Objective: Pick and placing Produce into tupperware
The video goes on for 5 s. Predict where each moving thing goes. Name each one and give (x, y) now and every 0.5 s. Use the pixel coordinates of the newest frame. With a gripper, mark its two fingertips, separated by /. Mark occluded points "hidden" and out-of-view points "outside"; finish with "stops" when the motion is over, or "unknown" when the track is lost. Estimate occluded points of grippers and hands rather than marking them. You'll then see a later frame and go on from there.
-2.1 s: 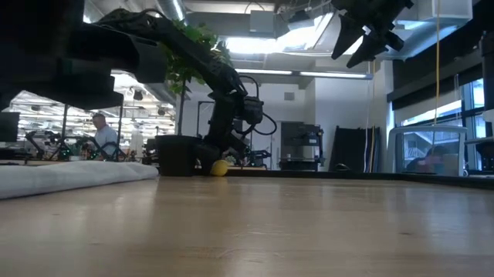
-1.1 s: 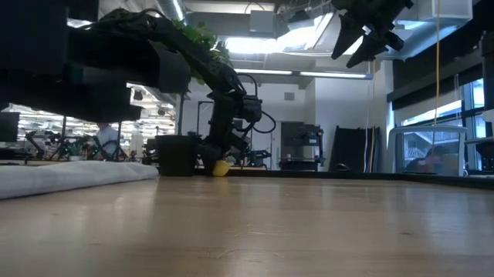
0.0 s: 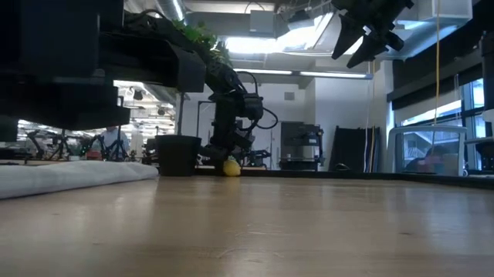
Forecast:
robot's left gripper: (222, 173)/(219, 176) (221, 174)/(220, 175) (221, 173)/(219, 175) (221, 172)/(217, 176) (222, 172)/(216, 178) (225, 172)/(218, 178) (225, 172)/(219, 177) (224, 171)/(219, 176) (230, 166)/(225, 171) (239, 167)/(234, 172) (237, 171)/(232, 176)

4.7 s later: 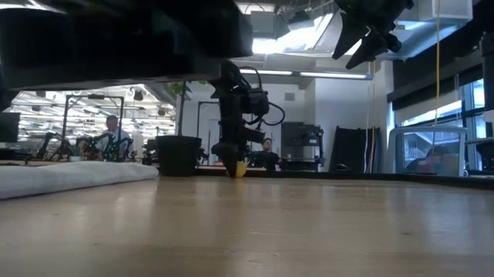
yellow lemon: (238, 169) (241, 169) (240, 169) (243, 165) (248, 158) (260, 117) (273, 67) (281, 32) stops
robot's left gripper: (238, 170)/(233, 176) (236, 171)/(232, 176) (237, 170)/(233, 176) (240, 170)/(236, 176) (243, 166)/(239, 172) (274, 112)/(271, 116) (287, 57)/(284, 59) (284, 41)/(282, 44) stops
robot's right gripper: (333, 59)/(346, 68) (333, 59)/(346, 68) (333, 59)/(346, 68) (333, 59)/(346, 68) (333, 59)/(346, 68) (330, 56)/(345, 68) outside/(305, 23) outside/(304, 19) outside/(305, 22) (282, 12)/(300, 42) (271, 23)/(292, 49)

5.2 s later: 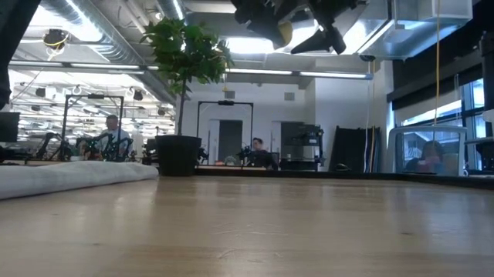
yellow lemon: (281, 33) (281, 33) (282, 37) (318, 53) hidden hidden hidden hidden hidden hidden hidden
robot's left gripper: (284, 41)/(283, 44) (285, 40)/(284, 43) (284, 41)/(282, 44) (262, 55)/(257, 58) (234, 95)/(227, 85) (276, 108)/(269, 97) (284, 93)/(273, 77) (237, 15)/outside outside (164, 21)/(167, 11) (153, 44)/(157, 34)
robot's right gripper: (270, 27)/(291, 52) (271, 30)/(285, 48) (272, 31)/(283, 46) (287, 59)/(299, 73) (418, 20)/(441, 39) outside outside outside outside outside/(355, 6) (389, 8)/(385, 26)

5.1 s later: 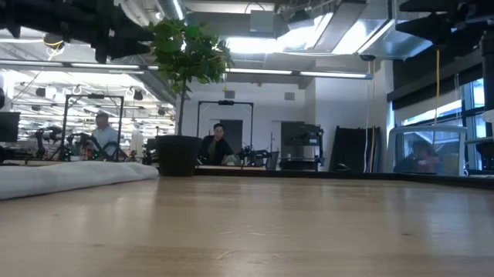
robot's left gripper: (151, 50)/(156, 40) (147, 63)/(151, 52) (143, 87)/(148, 77) (140, 100)/(146, 92) (137, 109)/(144, 103) stops
robot's right gripper: (396, 9)/(392, 27) (393, 31)/(390, 49) (383, 49)/(379, 66) (380, 53)/(376, 69) (377, 74)/(375, 88) stops

